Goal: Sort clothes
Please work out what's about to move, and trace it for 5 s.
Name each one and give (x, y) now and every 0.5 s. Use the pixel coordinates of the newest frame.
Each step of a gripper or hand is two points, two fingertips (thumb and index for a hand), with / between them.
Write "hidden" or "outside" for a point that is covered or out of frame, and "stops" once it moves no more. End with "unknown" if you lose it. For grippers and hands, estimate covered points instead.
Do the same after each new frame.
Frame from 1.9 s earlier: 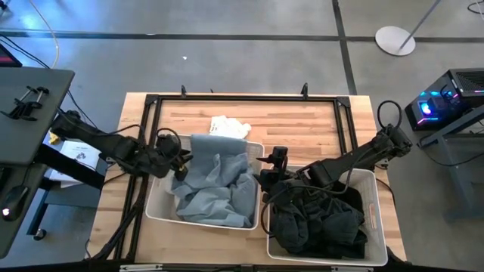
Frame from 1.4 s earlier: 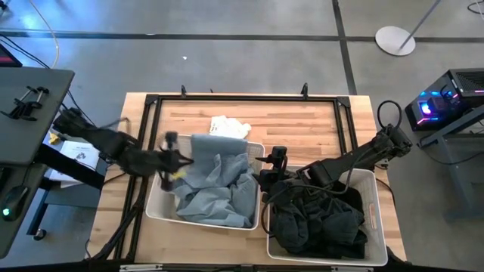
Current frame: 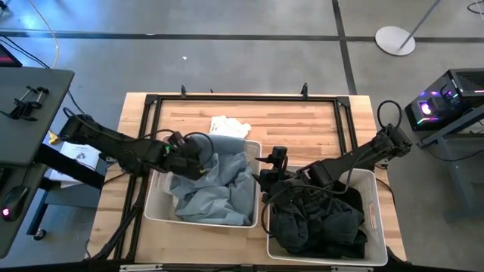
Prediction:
light blue garment: (212, 182) (213, 181) (213, 181) (211, 186) (209, 189) (211, 187) (214, 182) (204, 185) (193, 189) stops
white plastic basket: (204, 181) (204, 181) (204, 181) (204, 181) (203, 181) (203, 179) (205, 175) (197, 178) (189, 181) stops
robot's left gripper: (200, 150)/(200, 151) (205, 149)/(205, 149) (202, 206)/(202, 206) (203, 197)/(203, 200) (190, 165)/(190, 175) (196, 179)/(197, 186) (204, 164)/(206, 170) (209, 172)/(209, 172) (182, 179)/(182, 179) (192, 130)/(192, 130) (212, 89)/(214, 93)
robot's right gripper: (253, 174)/(256, 159) (253, 174)/(256, 159) (237, 181)/(238, 164) (222, 196)/(222, 194) (214, 187)/(214, 187) (216, 188)/(214, 181) (231, 169)/(231, 156) (248, 172)/(249, 158) (258, 173)/(260, 160) (288, 154)/(294, 143) (293, 153)/(299, 142)

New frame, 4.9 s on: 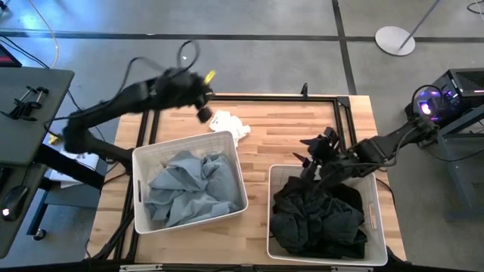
white cloth: (229, 127) (229, 127) (230, 127) (234, 130) (243, 121) (236, 127) (199, 177) (202, 182) (204, 181) stops
robot's left gripper: (212, 91)/(214, 94) (213, 103)/(216, 107) (217, 117)/(220, 120) (225, 127)/(228, 134) (233, 125)/(233, 125) (233, 101)/(233, 101) (187, 160)/(187, 160) (196, 173)/(196, 173) (194, 176)/(196, 182) (201, 164)/(201, 169) (202, 212)/(202, 212)
robot's right gripper: (294, 153)/(300, 142) (293, 154)/(299, 143) (292, 157)/(298, 145) (292, 157)/(298, 145) (292, 157)/(298, 146) (291, 161)/(296, 149) (289, 160)/(295, 149) (285, 163)/(291, 152) (275, 171)/(279, 157) (276, 192)/(274, 177) (278, 192)/(276, 177)

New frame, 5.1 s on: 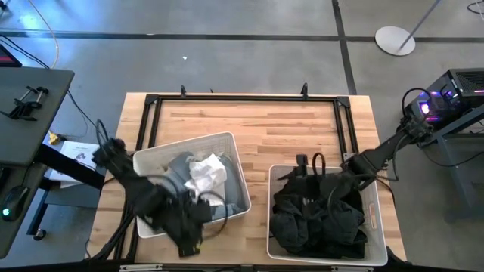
light blue garment: (195, 192) (197, 187) (198, 181) (200, 163) (202, 146) (206, 138) (209, 130) (211, 125) (207, 123) (190, 115) (189, 115)
white cloth: (206, 178) (208, 174) (211, 171) (214, 156) (216, 142) (219, 134) (223, 127) (224, 123) (220, 120) (204, 109) (203, 108)
white plastic basket: (191, 184) (193, 178) (196, 172) (198, 155) (201, 139) (205, 131) (209, 124) (212, 119) (207, 118) (189, 113) (187, 113)
robot's left gripper: (201, 225)/(201, 225) (185, 251)/(185, 251) (182, 222)/(182, 222) (186, 191)/(186, 191) (180, 184)/(180, 184) (202, 167)/(202, 167) (200, 170)/(200, 170) (250, 151)/(250, 151) (265, 123)/(265, 123) (246, 96)/(246, 96) (233, 98)/(233, 98)
robot's right gripper: (279, 195)/(277, 180) (278, 205)/(275, 192) (277, 205)/(274, 191) (277, 205)/(274, 191) (275, 202)/(273, 187) (269, 196)/(268, 181) (268, 192)/(267, 178) (265, 178)/(266, 162) (269, 175)/(270, 159) (269, 175)/(271, 159) (272, 203)/(268, 187)

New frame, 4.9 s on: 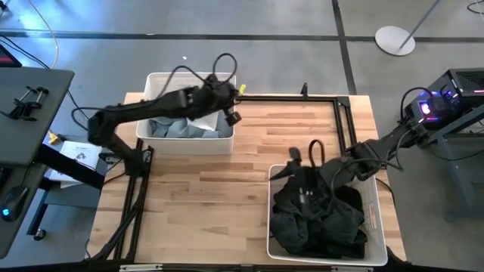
white plastic basket: (325, 215) (325, 215) (317, 222) (304, 200) (297, 162) (303, 132) (308, 115) (312, 111) stops
dark clothes: (318, 218) (318, 218) (309, 225) (297, 204) (292, 166) (298, 135) (302, 115) (306, 111) stops
robot's left gripper: (239, 95)/(239, 95) (211, 128)/(211, 128) (207, 139)/(207, 139) (207, 144)/(207, 144) (207, 144)/(207, 144) (206, 149)/(206, 149) (206, 149)/(206, 149) (206, 150)/(206, 150) (188, 175)/(188, 175) (181, 144)/(181, 144) (186, 133)/(186, 133)
robot's right gripper: (273, 195)/(270, 179) (292, 256)/(289, 245) outside (294, 250)/(294, 250) (284, 221)/(284, 221) (299, 172)/(299, 172) (312, 141)/(312, 141) (319, 146)/(319, 146) (321, 137)/(321, 137) (319, 140)/(319, 140) (316, 139)/(316, 139)

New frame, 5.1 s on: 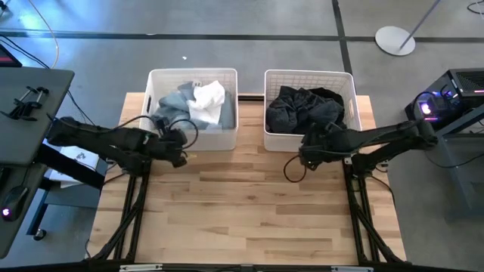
robot's left gripper: (186, 135)/(186, 135) (194, 155)/(194, 155) (179, 187)/(179, 187) (186, 165)/(186, 165) (177, 152)/(177, 152) (179, 160)/(179, 160) (189, 165)/(189, 165) stops
robot's right gripper: (314, 143)/(314, 143) (307, 162)/(307, 162) (323, 213)/(323, 213) (317, 194)/(317, 194) (315, 177)/(315, 177) (312, 171)/(312, 171) (311, 170)/(311, 170) (307, 173)/(307, 173) (304, 158)/(304, 158) (304, 162)/(304, 162) (304, 162)/(304, 162)

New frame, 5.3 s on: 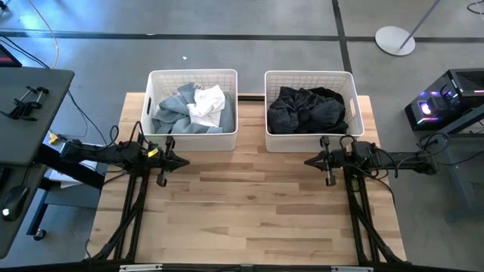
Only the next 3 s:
human hand on the left: outside outside outside outside (10, 226)/(1, 211) (20, 206)/(6, 186) (21, 205)/(10, 186)

